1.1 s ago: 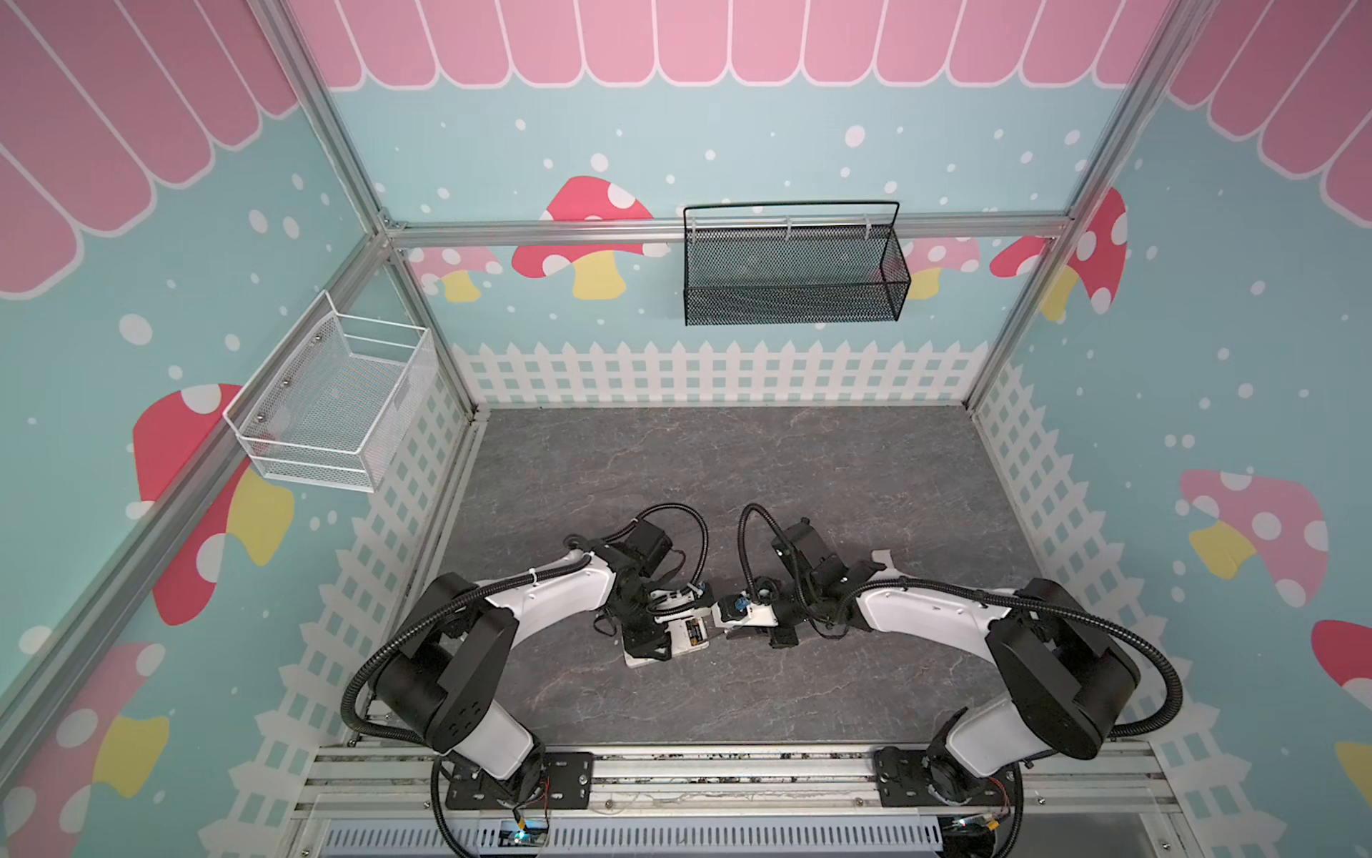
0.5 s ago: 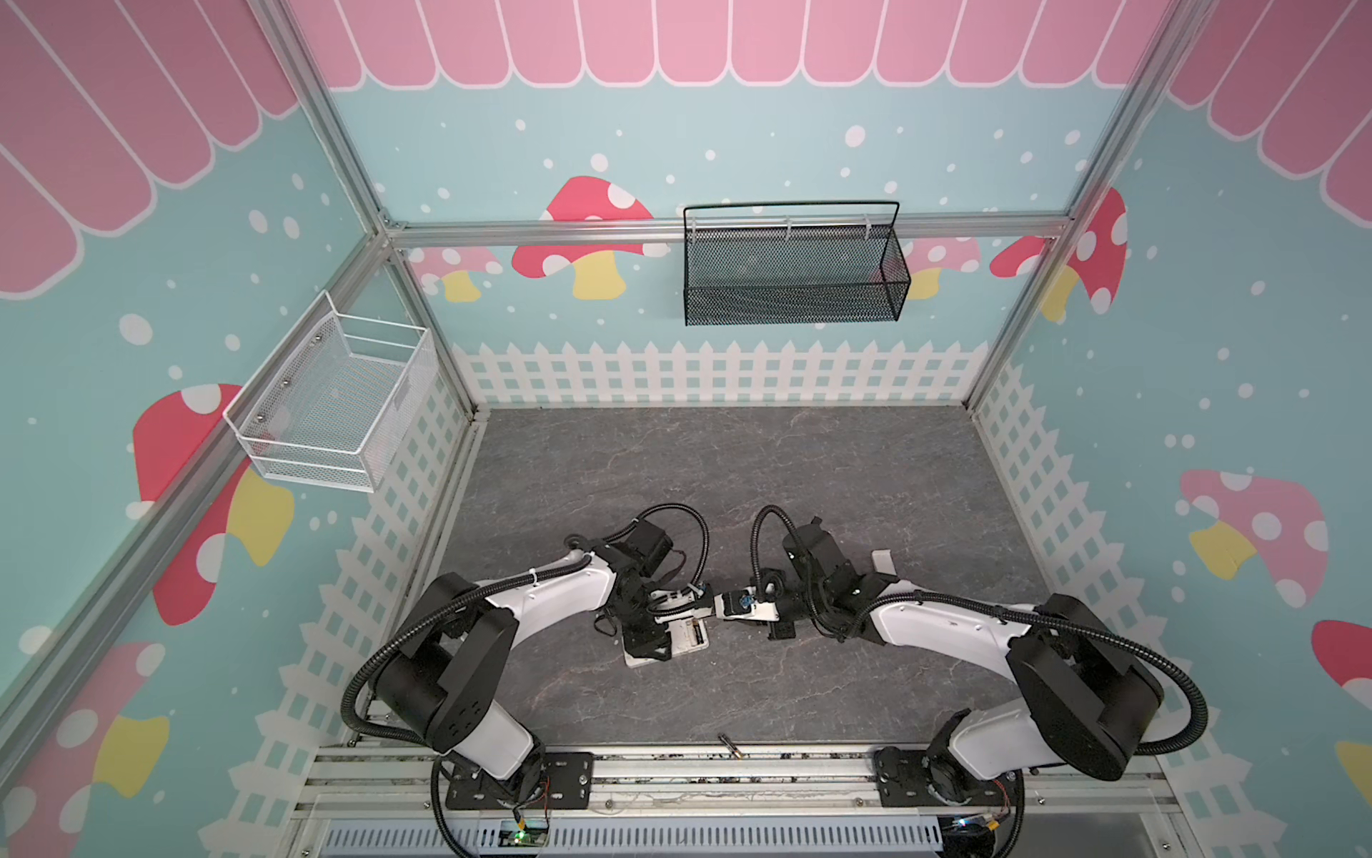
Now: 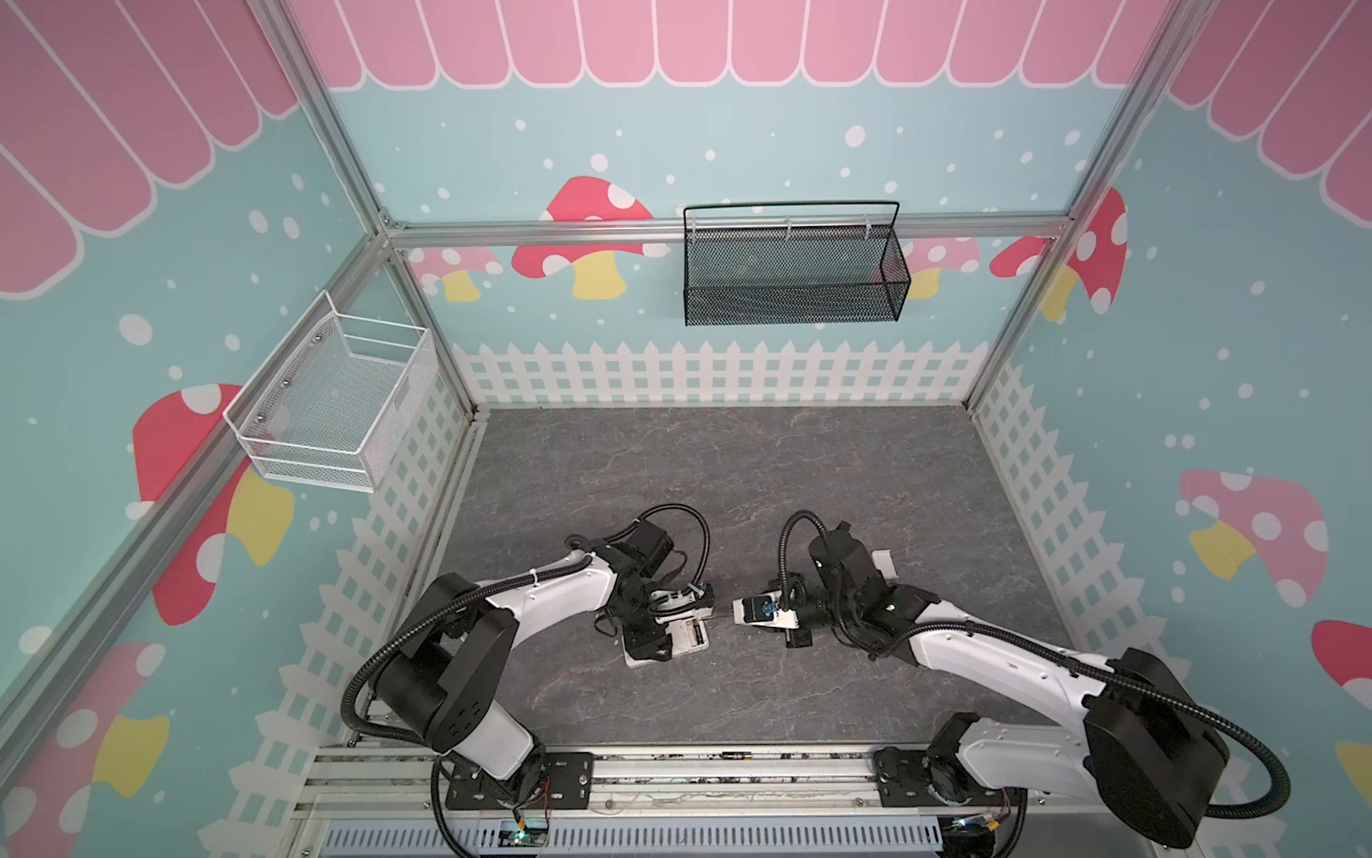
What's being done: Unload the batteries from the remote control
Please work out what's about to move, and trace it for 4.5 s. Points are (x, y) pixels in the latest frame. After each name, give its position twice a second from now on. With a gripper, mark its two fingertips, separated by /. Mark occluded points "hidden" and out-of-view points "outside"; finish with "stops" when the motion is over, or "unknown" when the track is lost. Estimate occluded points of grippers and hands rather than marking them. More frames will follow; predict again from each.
clear-handled screwdriver: (757, 613) (767, 607) (780, 566) (784, 579) (777, 625) (766, 666) (761, 680) stops
robot's left gripper: (664, 630)/(668, 658) (666, 621)/(674, 665) (652, 591)/(668, 639) (606, 560)/(638, 598) (552, 535)/(601, 549) (528, 510)/(581, 514) (543, 514)/(592, 517) (532, 510)/(582, 508) stops
robot's right gripper: (738, 621)/(737, 613) (754, 612)/(755, 604) (767, 566)/(772, 562) (764, 577)/(769, 573) (780, 585)/(802, 580) (817, 523)/(864, 524) (876, 502)/(929, 505) (889, 510)/(940, 512) (895, 516)/(948, 521) (897, 513)/(950, 519)

